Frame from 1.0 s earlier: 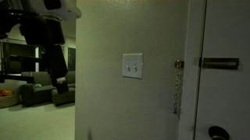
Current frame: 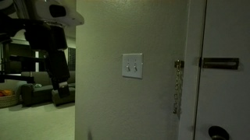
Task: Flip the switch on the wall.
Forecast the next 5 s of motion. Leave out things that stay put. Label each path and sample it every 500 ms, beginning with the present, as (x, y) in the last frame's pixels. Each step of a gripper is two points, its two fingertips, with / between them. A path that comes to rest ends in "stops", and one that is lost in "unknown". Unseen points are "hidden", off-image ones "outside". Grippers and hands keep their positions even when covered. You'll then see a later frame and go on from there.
gripper: (66, 96)/(59, 90) (84, 103)/(73, 97) (107, 99)/(95, 94) (113, 94)/(100, 91) (114, 92)/(101, 89) (123, 85)/(110, 83) (130, 79)/(121, 78) (135, 73)/(128, 73) (137, 71)/(131, 71) (138, 69)/(132, 69) (138, 69)/(132, 69)

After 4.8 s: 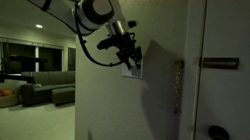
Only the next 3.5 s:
gripper: (139, 69)/(131, 69) (135, 68)/(134, 68) (135, 69)/(134, 69) (135, 68)/(134, 68) (135, 66)/(134, 66) (132, 56)/(131, 56) (129, 63)/(125, 63) (123, 83)/(112, 82)

